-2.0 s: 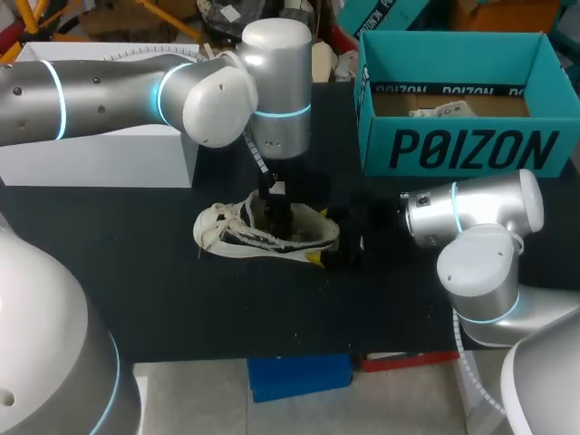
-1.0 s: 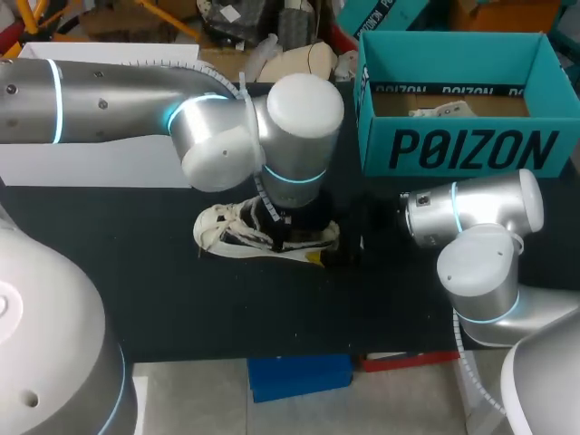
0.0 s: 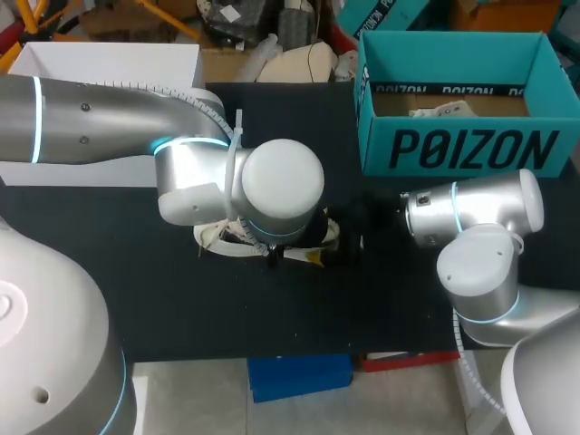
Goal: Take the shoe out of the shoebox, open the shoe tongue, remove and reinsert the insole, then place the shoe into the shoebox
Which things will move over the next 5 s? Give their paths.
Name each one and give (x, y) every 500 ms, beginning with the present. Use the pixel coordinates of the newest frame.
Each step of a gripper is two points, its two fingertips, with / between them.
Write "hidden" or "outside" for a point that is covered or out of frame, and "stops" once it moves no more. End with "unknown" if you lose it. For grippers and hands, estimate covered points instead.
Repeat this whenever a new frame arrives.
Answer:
blue and white insole: hidden hidden hidden (278, 233) (281, 233) (285, 234) (290, 234) (297, 230) (316, 209) (330, 190) (325, 177)
robot's left gripper: (275, 240)/(275, 243) (277, 236)/(277, 239) (272, 226)/(272, 228) (280, 228)/(278, 236) (288, 222)/(283, 241) (304, 222)/(299, 240) (315, 221)/(311, 239) (319, 231)/(318, 235) (330, 218)/(329, 222) (357, 183)/(356, 187) (347, 177)/(345, 181)

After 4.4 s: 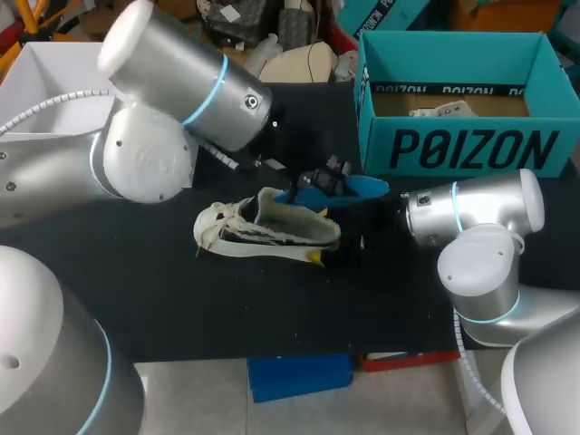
blue and white insole: (331, 192) (326, 179) (322, 167) (317, 154) (339, 134) (340, 144) (341, 125) stops
robot's left gripper: (359, 189)/(358, 193) (347, 176)/(345, 180) (329, 162)/(328, 166) (333, 122)/(333, 125) (343, 92)/(342, 94) (344, 96)/(343, 97) (346, 67)/(345, 68) stops
robot's right gripper: (306, 256)/(311, 226) (306, 256)/(311, 226) (306, 256)/(311, 226) (306, 256)/(311, 226) (306, 256)/(311, 226) (306, 256)/(311, 226) (306, 256)/(311, 226) (311, 257)/(317, 225) (338, 261)/(344, 227) (350, 250)/(354, 216) (344, 245)/(345, 208)

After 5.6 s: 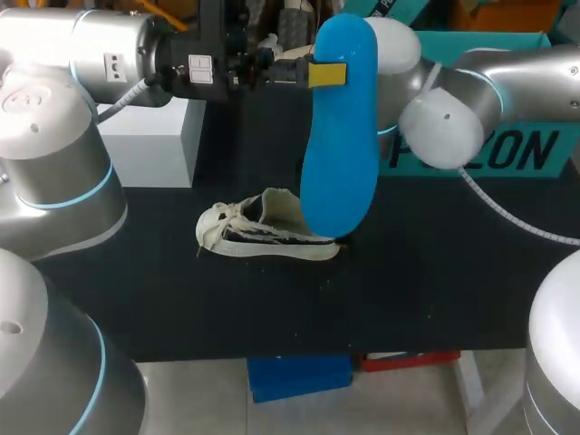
robot's right gripper: (337, 244)/(338, 208) (330, 241)/(331, 205) (325, 240)/(327, 205) (337, 241)/(337, 205) (338, 240)/(338, 205) (333, 245)/(335, 211) (332, 248)/(334, 214) (331, 251)/(333, 217) (338, 240)/(340, 205) (319, 228)/(319, 197) (300, 218)/(299, 196)

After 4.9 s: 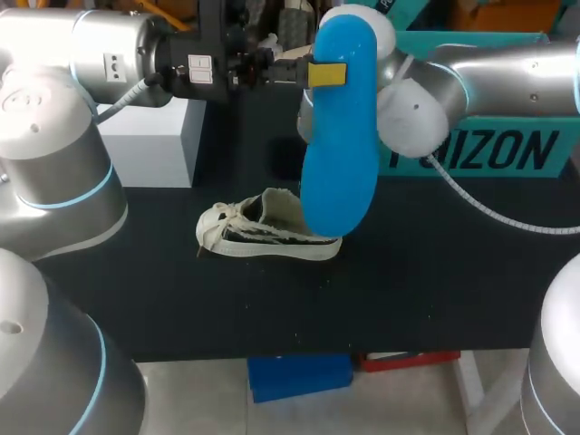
black and white canvas shoe: (269, 227) (269, 227) (269, 227) (269, 227) (271, 224) (280, 204) (289, 189) (290, 190) (289, 196) (288, 209) (287, 212)
robot's right gripper: (304, 219)/(302, 196) (291, 216)/(290, 199) (284, 219)/(284, 205) (285, 215)/(285, 214) (284, 213)/(284, 212) (297, 183)/(297, 182) (302, 180)/(303, 179) (304, 182)/(306, 182) (304, 201)/(306, 201) (298, 211)/(304, 211) (284, 203)/(323, 202)

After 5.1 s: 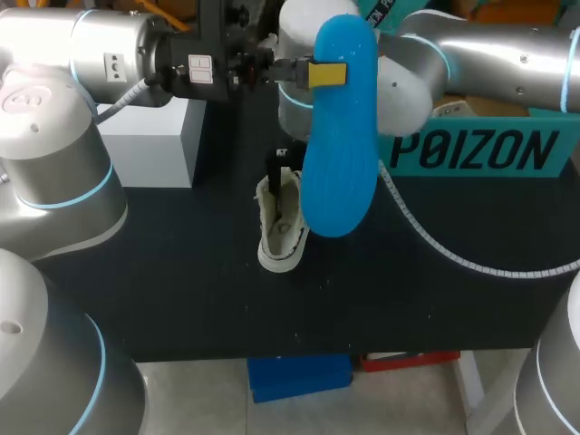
blue and white insole: (341, 128) (341, 128) (341, 128) (341, 128) (341, 128) (341, 133) (342, 160) (345, 181) (339, 196) (334, 202) (328, 210)
robot's left gripper: (346, 70)/(345, 72) (346, 70)/(345, 72) (346, 70)/(345, 72) (346, 71)/(345, 72) (346, 71)/(345, 72) (347, 75)/(346, 77) (346, 142)/(345, 146) (353, 157)/(352, 162) (355, 186)/(353, 191) (342, 214)/(341, 218) (345, 225)/(343, 229)
robot's right gripper: (281, 196)/(325, 197) (286, 177)/(329, 183) (293, 166)/(329, 180) (297, 148)/(323, 174) (306, 140)/(320, 171) (312, 139)/(316, 170) stops

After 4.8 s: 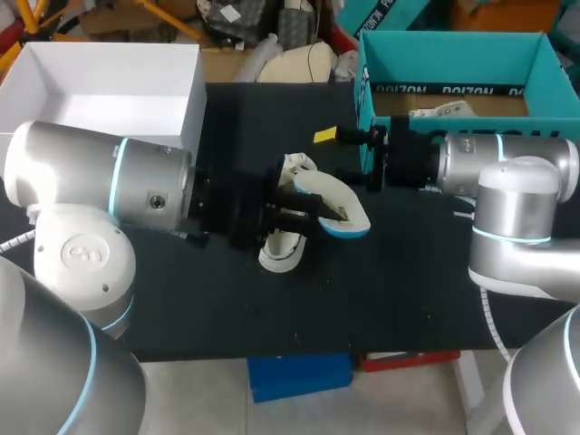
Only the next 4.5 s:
blue and white insole: (333, 203) (321, 219) (301, 228) (297, 231) (289, 229) (287, 208) (286, 189) (286, 183) stops
robot's left gripper: (344, 218)/(343, 222) (329, 245)/(328, 248) (305, 264)/(304, 266) (303, 265)/(303, 267) (294, 271)/(293, 273) (288, 240)/(288, 242) (289, 219)/(288, 220) stops
robot's right gripper: (313, 140)/(315, 171) (314, 140)/(315, 171) (313, 140)/(315, 171) (313, 140)/(315, 171) (313, 140)/(315, 171) (313, 140)/(315, 171) (313, 140)/(315, 171) (309, 144)/(312, 174) (289, 161)/(293, 181) (282, 169)/(285, 185)

